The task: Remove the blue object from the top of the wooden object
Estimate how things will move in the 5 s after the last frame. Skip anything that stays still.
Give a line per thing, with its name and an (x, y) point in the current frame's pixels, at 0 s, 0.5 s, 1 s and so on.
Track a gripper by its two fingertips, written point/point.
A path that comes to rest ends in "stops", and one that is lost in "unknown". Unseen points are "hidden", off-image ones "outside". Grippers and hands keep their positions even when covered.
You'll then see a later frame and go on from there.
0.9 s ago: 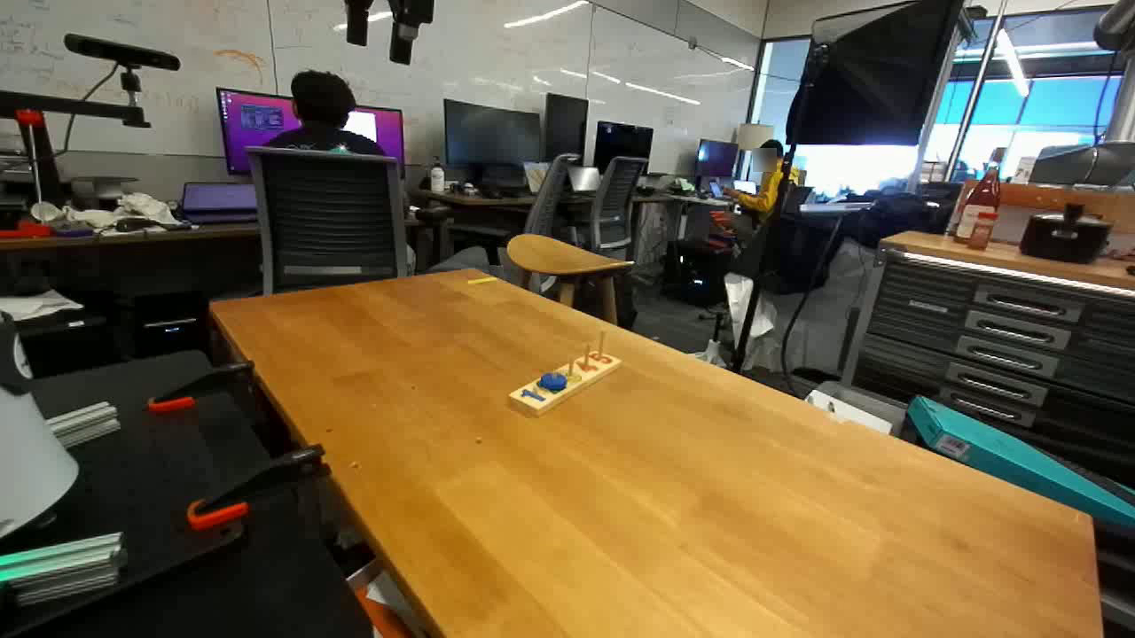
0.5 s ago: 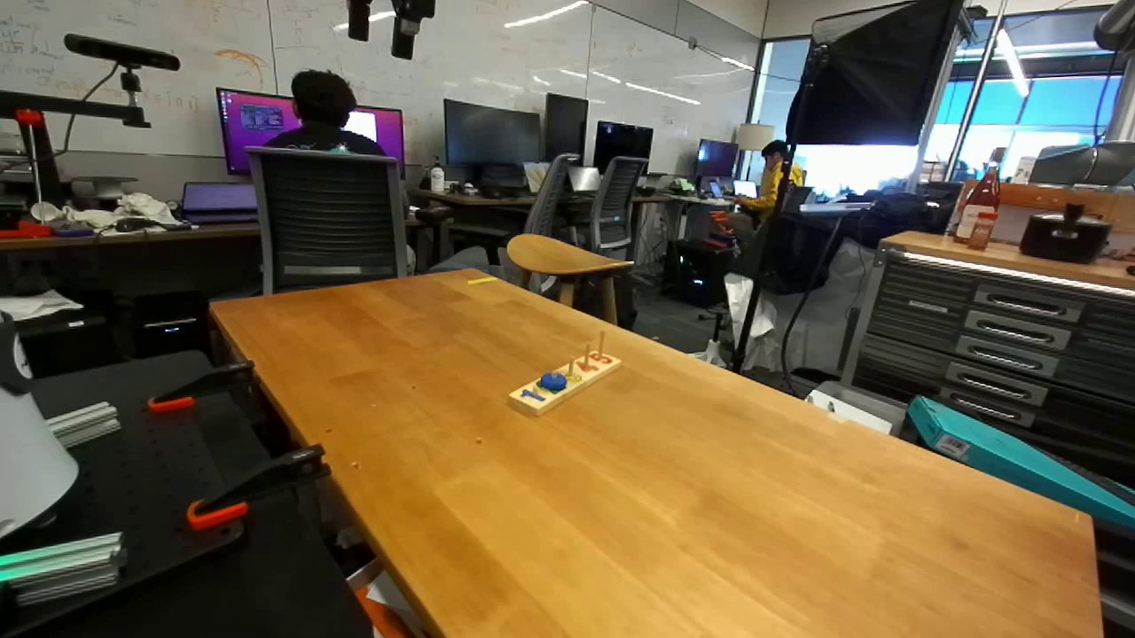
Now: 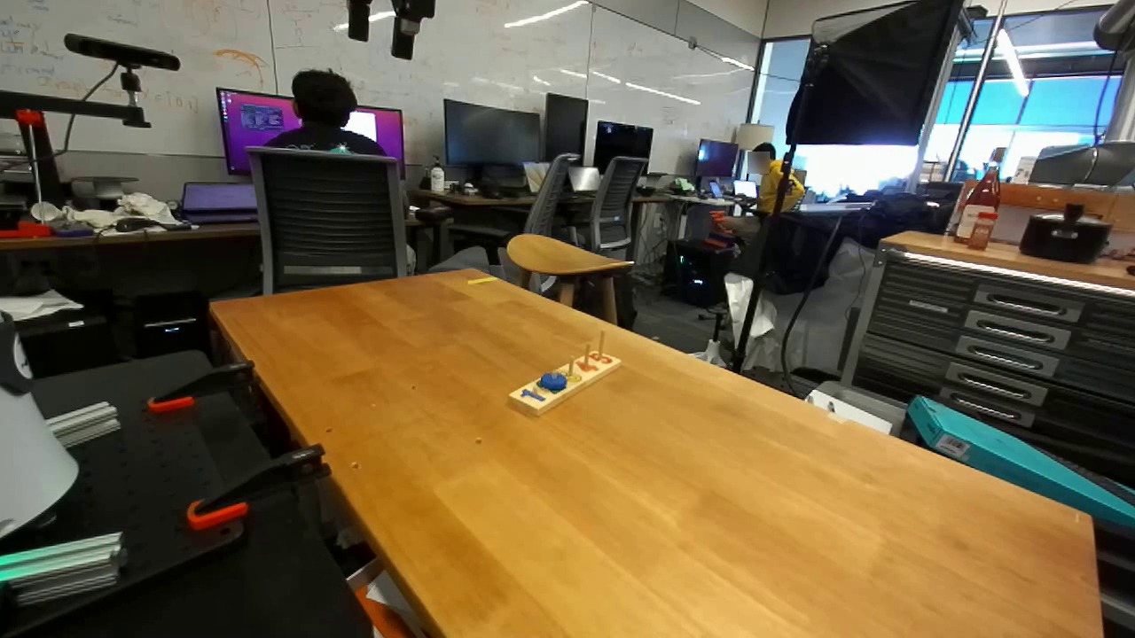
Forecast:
gripper: (402, 59)/(361, 43) (468, 92)/(424, 84) (564, 165)/(516, 163) (606, 256)/(556, 252) (595, 340)/(547, 329) (574, 386)/(529, 370) (560, 389)/(526, 377) (579, 368)/(536, 356) (586, 375)/(544, 362) (575, 388)/(545, 376) (569, 388)/(551, 380)

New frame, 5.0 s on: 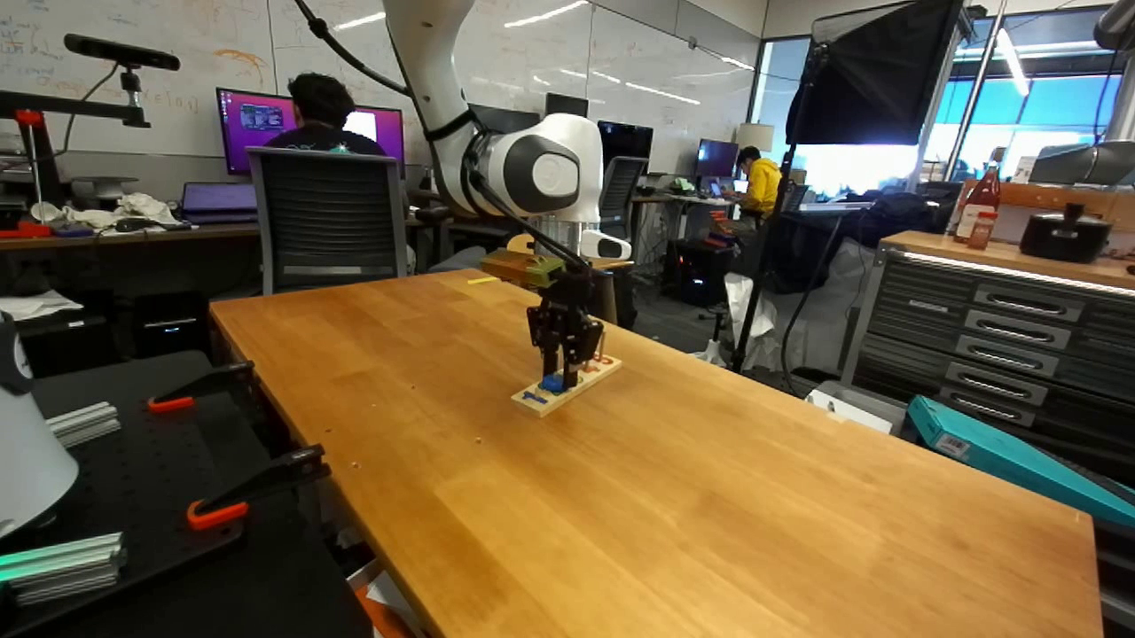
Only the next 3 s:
blue round disc: (555, 383) (546, 340) (534, 324) (515, 351) (502, 371) stops
gripper: (569, 388)/(551, 380) (561, 369)/(546, 360) (548, 306)/(534, 299) (530, 338)/(514, 331) (519, 371)/(495, 360) (534, 319)/(498, 305) (536, 194)/(497, 185)

